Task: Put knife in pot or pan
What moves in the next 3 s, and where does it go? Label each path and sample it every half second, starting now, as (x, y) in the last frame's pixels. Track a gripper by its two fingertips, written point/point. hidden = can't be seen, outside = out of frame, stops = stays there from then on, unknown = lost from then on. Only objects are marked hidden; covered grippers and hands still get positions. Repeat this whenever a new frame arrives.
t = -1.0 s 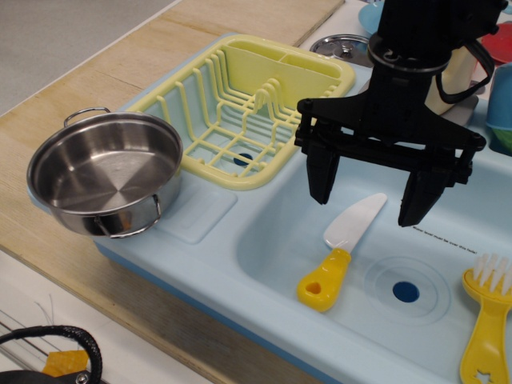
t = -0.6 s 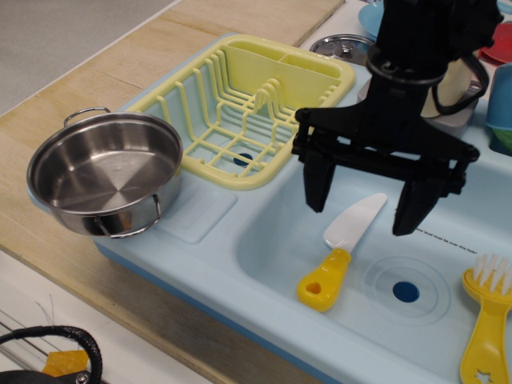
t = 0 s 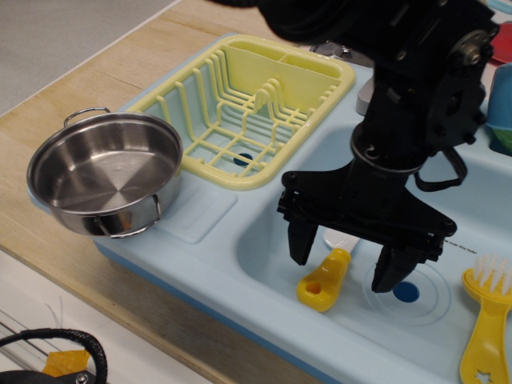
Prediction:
toy knife with yellow handle: (339, 253) (339, 253) (339, 254) (337, 224) (300, 181) (211, 114) (110, 72)
black robot gripper: (301, 263)/(380, 290) (298, 274)/(371, 296) (317, 286)/(358, 295) (312, 257)/(358, 267) (271, 215)/(322, 225) (181, 152)/(233, 160) (81, 110)/(135, 119)

